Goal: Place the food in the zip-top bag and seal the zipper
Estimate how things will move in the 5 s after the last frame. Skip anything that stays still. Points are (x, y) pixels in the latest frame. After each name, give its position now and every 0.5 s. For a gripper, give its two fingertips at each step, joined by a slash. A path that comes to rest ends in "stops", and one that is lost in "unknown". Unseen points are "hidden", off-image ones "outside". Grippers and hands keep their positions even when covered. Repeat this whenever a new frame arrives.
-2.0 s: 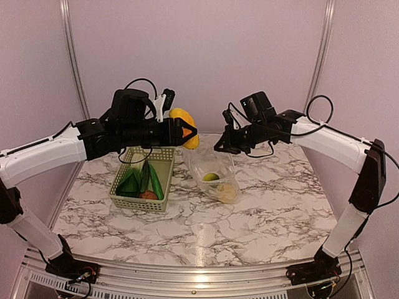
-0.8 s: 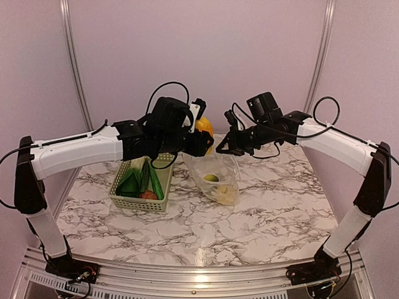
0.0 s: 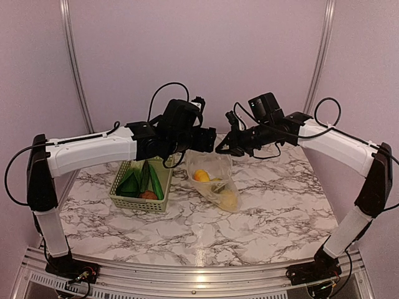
bok choy: (132, 178) (132, 178) (132, 178) (132, 178) (132, 178) (132, 178) (131, 179) (129, 179) (139, 169) (141, 165) (137, 170)
robot's left gripper: (192, 132)/(215, 137) (173, 115)/(199, 115) (127, 140)/(153, 138) (115, 166)/(137, 165) (119, 180)/(140, 180) (124, 180)/(143, 181) (124, 180)/(141, 182) (123, 184)/(136, 185) (134, 165)/(142, 165) (139, 160)/(145, 159) (127, 172)/(131, 174)
robot's right gripper: (217, 150)/(217, 150) (217, 150)/(217, 151) (217, 151)/(217, 151) (216, 152)/(217, 152) (217, 153)/(217, 153) (217, 153)/(218, 153) (218, 155)/(218, 155) (218, 158)/(219, 159) stops

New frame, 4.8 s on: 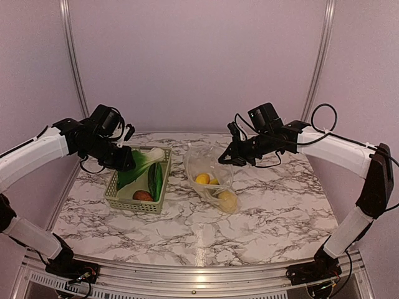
clear zip-top bag: (211, 178) (208, 179) (207, 180) (206, 181) (205, 181) (206, 181) (207, 181) (208, 181) (208, 180) (209, 175) (207, 170)
bok choy: (138, 168) (135, 173) (136, 175) (138, 176) (138, 177) (139, 177) (139, 177) (139, 169) (139, 143) (145, 118) (175, 112)
robot's left gripper: (130, 166)/(134, 166) (125, 172)/(129, 176) (122, 157)/(132, 171) (112, 137)/(131, 138) (125, 172)/(137, 156) (133, 183)/(138, 164) (134, 188)/(136, 170) (133, 178)/(134, 173) (129, 141)/(130, 139) (135, 115)/(137, 114) (168, 106)/(170, 107)
robot's right gripper: (220, 160)/(220, 160) (212, 160)/(213, 161) (210, 162)/(210, 162) (210, 163)/(211, 163) (207, 165)/(208, 165) (207, 165)/(208, 165) (210, 163)/(211, 163) (212, 164)/(213, 164) (213, 163)/(213, 164) (212, 150)/(213, 150) (214, 143)/(214, 143)

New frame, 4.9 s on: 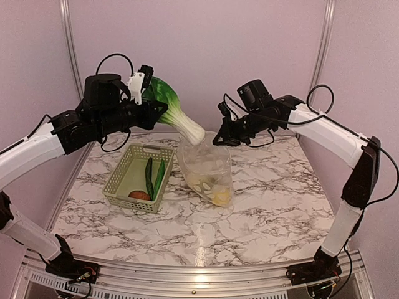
orange-yellow mango: (198, 180) (200, 181) (200, 181) (200, 181) (201, 181) (202, 181) (203, 180) (205, 179) (205, 179) (204, 179) (191, 174)
clear zip-top bag: (207, 169) (208, 172) (208, 173) (211, 174) (212, 175) (212, 175) (213, 174) (216, 171) (215, 171) (215, 171) (209, 165)
bok choy: (172, 109) (195, 133) (200, 141) (211, 154) (211, 163) (207, 168) (206, 171) (208, 171) (206, 171) (206, 170) (209, 158)
yellow lemon: (221, 196) (223, 197) (224, 198) (227, 198) (229, 199) (229, 197) (230, 195) (233, 190) (233, 191) (232, 191) (219, 192)
green-yellow fruit: (213, 183) (216, 183) (216, 183) (218, 184) (219, 184) (219, 183) (219, 181) (221, 177) (220, 178) (220, 178) (209, 178)
robot's left gripper: (164, 106)/(166, 107) (184, 126)/(186, 127) (188, 135)/(190, 136) (206, 150)/(207, 151) (205, 159)/(207, 160) (197, 147)/(219, 152) (173, 143)/(187, 143) (188, 176)/(195, 176) (177, 178)/(189, 178) (187, 182)/(195, 181) (193, 166)/(193, 166)

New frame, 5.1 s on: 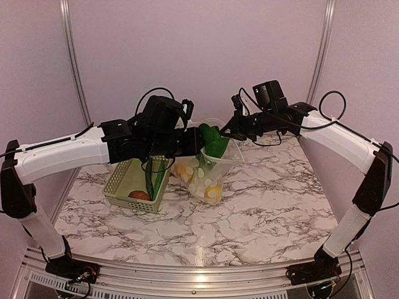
orange-yellow mango: (185, 172) (217, 158) hidden hidden hidden hidden hidden hidden hidden hidden hidden
clear zip-top bag: (206, 161) (227, 149) (232, 153) (230, 159) (220, 167) (221, 168) (219, 168) (215, 170) (214, 169) stops
bok choy: (211, 153) (222, 145) (226, 149) (225, 157) (216, 168) (216, 168) (214, 167) (210, 166) stops
yellow lemon: (213, 192) (247, 171) (254, 173) (252, 180) (236, 191) (236, 190) (235, 192) (232, 196) (233, 196) (234, 193) (234, 192)
green-yellow fruit: (203, 179) (237, 160) (246, 161) (245, 166) (228, 179) (228, 178) (227, 179) (226, 183) (227, 182) stops
robot's left gripper: (203, 143)/(203, 143) (201, 144)/(201, 144) (206, 135)/(210, 135) (190, 144)/(197, 142) (207, 144)/(221, 143) (203, 154)/(217, 160) (207, 154)/(211, 156) (195, 147)/(211, 151) (187, 117)/(208, 116) (128, 135)/(151, 128) (132, 137)/(155, 132)
robot's right gripper: (221, 133)/(221, 133) (230, 122)/(230, 122) (231, 123)/(231, 123) (231, 132)/(231, 132) (226, 138)/(226, 138) (223, 138)/(223, 138) (219, 141)/(219, 141) (219, 142)/(219, 142) (222, 141)/(222, 141) stops

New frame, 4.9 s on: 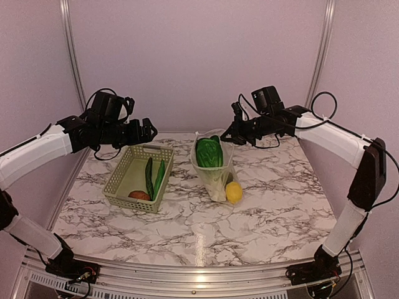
dark green cucumber: (149, 179) (149, 179) (149, 179) (149, 179) (149, 179) (148, 179) (147, 178) (143, 150) (146, 127) (171, 126) (185, 125)
robot's left gripper: (134, 138)/(156, 132) (125, 143)/(148, 141) (136, 158)/(151, 157) (138, 159)/(150, 157) (141, 163)/(151, 162) (143, 165)/(150, 165) (144, 167)/(148, 166) (140, 139)/(145, 138) (140, 103)/(145, 101) (166, 100)/(171, 98) (178, 97)/(183, 96)
robot's right gripper: (222, 138)/(222, 138) (221, 139)/(221, 139) (221, 139)/(221, 139) (221, 140)/(221, 140) (221, 140)/(221, 140) (221, 142)/(221, 142) (221, 143)/(221, 143) (221, 143)/(221, 143) (220, 140)/(220, 140) (215, 140)/(215, 140) (210, 137)/(210, 137)

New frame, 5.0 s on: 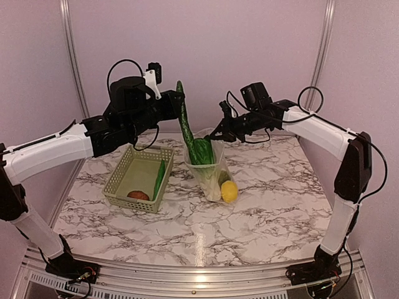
clear zip-top bag: (209, 165) (210, 165) (211, 165) (215, 166) (212, 169) (215, 174) (217, 175) (209, 173) stops
bok choy: (205, 164) (206, 164) (207, 164) (210, 165) (208, 167) (209, 170) (211, 171) (205, 170) stops
dark green cucumber: (185, 125) (193, 138) (196, 146) (202, 164) (200, 171) (201, 174) (204, 174) (195, 170) (198, 172) stops
yellow lemon: (229, 191) (230, 191) (231, 190) (235, 188) (232, 193) (235, 195) (236, 195) (224, 200) (228, 196) stops
green-yellow fruit: (223, 178) (224, 178) (224, 178) (226, 176) (224, 181) (225, 183) (226, 183) (217, 186) (219, 183) stops
robot's left gripper: (178, 98)/(183, 96) (184, 113)/(190, 112) (190, 121)/(196, 120) (200, 142)/(210, 140) (171, 119)/(190, 112) (174, 164)/(185, 161) (191, 168)/(192, 167) (186, 154)/(186, 154) (177, 148)/(188, 147) (186, 140)/(195, 139) (187, 149)/(196, 149)
robot's right gripper: (210, 137)/(210, 137) (211, 139)/(211, 139) (211, 139)/(211, 139) (212, 139)/(212, 139) (216, 138)/(216, 138) (217, 145)/(217, 145) (216, 146)/(216, 146) (220, 146)/(220, 146) (215, 145)/(215, 145) stops

